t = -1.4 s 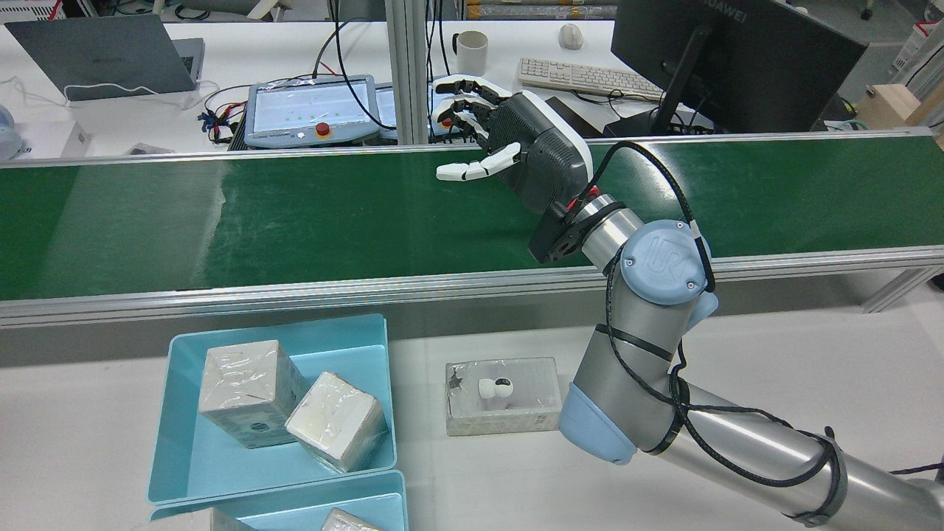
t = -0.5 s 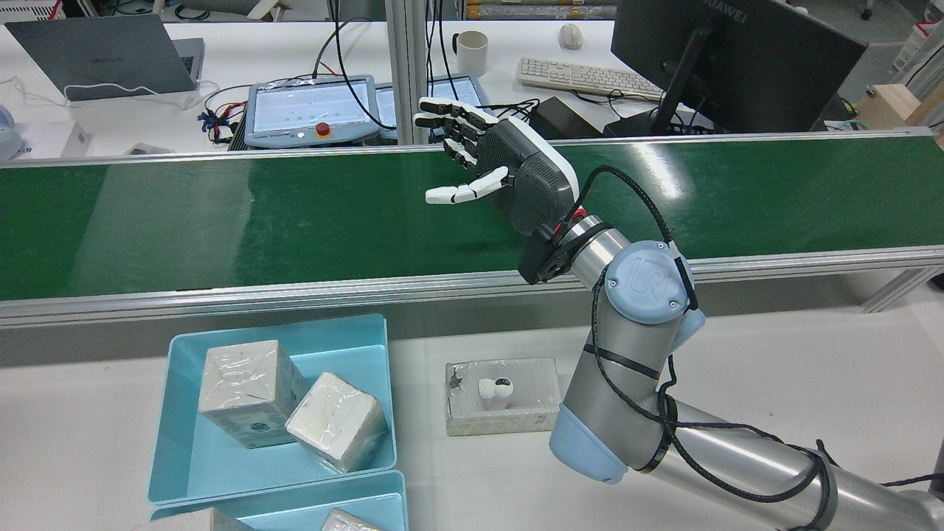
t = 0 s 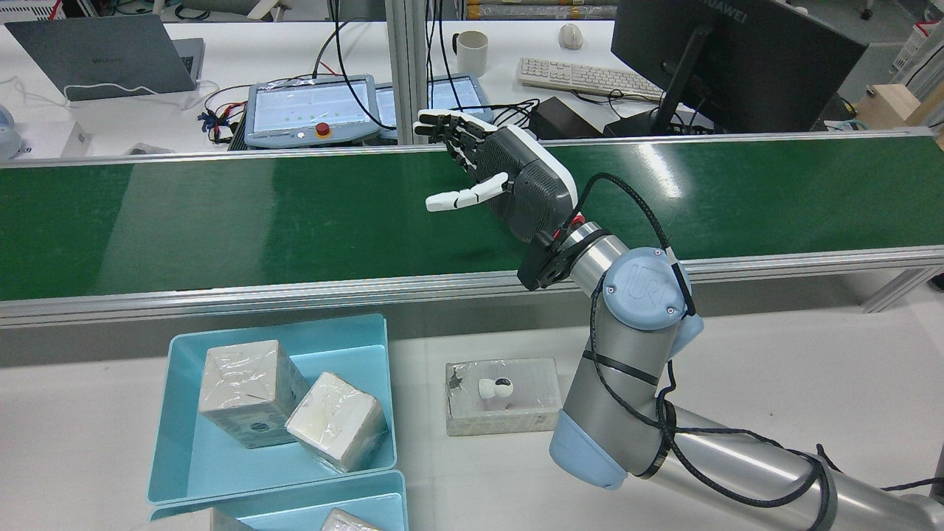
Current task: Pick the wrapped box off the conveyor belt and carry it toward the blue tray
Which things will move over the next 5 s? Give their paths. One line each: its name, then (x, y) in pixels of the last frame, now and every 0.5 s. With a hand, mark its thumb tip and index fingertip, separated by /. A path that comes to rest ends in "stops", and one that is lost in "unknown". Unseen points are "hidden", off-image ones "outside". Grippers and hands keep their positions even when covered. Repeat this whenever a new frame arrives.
five-fingered robot hand: (428, 204)/(419, 115) (426, 195)/(415, 115) (425, 186)/(412, 115) (423, 177)/(409, 115) (491, 187)/(474, 122) (628, 169)/(602, 112) (683, 158)/(655, 117) (706, 152)/(676, 129) (728, 147)/(697, 141) stops

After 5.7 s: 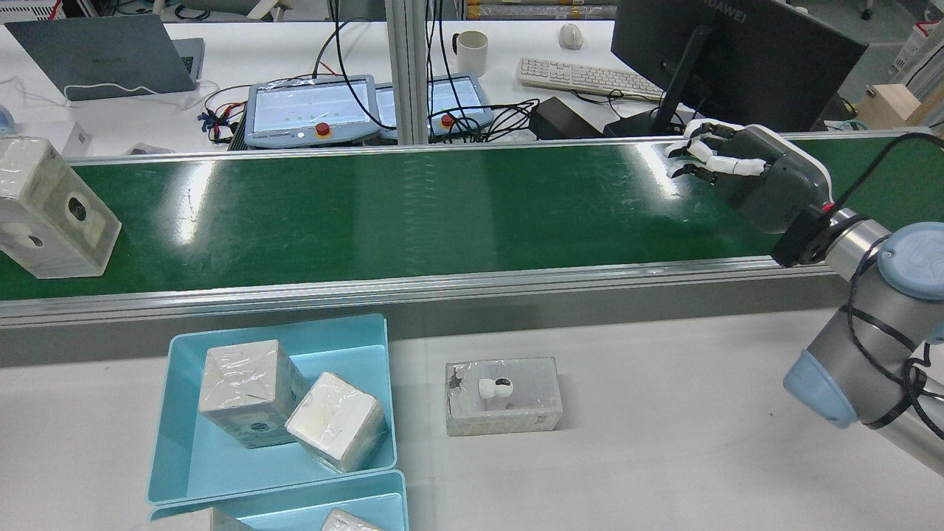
tall wrapped box: (40, 208) (53, 207) (76, 205) (105, 204) (125, 203) (145, 202) (168, 201) (197, 200) (227, 199) (251, 197) (281, 196)
five-fingered robot hand: (708, 164)/(681, 142) (711, 164)/(677, 145) (694, 139)/(654, 116) (650, 126)/(618, 99) (629, 128)/(606, 79) (605, 134)/(592, 64) (569, 162)/(553, 81) (545, 173)/(529, 92) (528, 177)/(513, 99) stops

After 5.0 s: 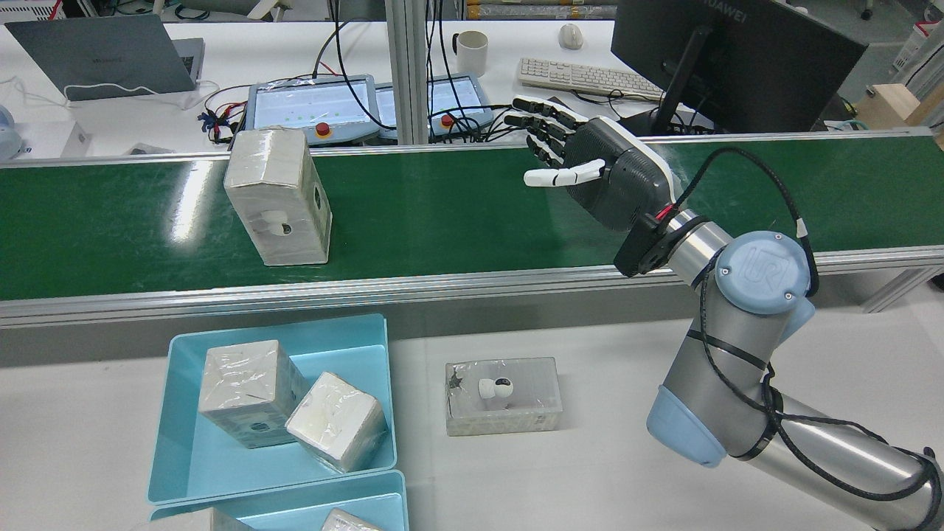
tall wrapped box: (279, 196) (301, 195) (328, 194) (346, 193) (369, 192) (393, 190) (416, 189) (439, 190) (451, 193) (421, 234) (376, 289)
grey wrapped box: (254, 392) (256, 388) (261, 386) (249, 406) (153, 495) (188, 509) (222, 523) (232, 528) stops
metal reacher tool: hidden (121, 410) (141, 399) (136, 418) (62, 499) hidden hidden (180, 437) (199, 427) hidden hidden
five-fingered robot hand: (525, 178)/(513, 102) (527, 178)/(514, 103) (528, 178)/(516, 103) (528, 179)/(516, 105) (525, 181)/(513, 106) (503, 191)/(491, 113) (481, 201)/(469, 120) (449, 214)/(454, 133) (443, 224)/(453, 141) (410, 270)/(419, 175) (362, 333)/(368, 221)

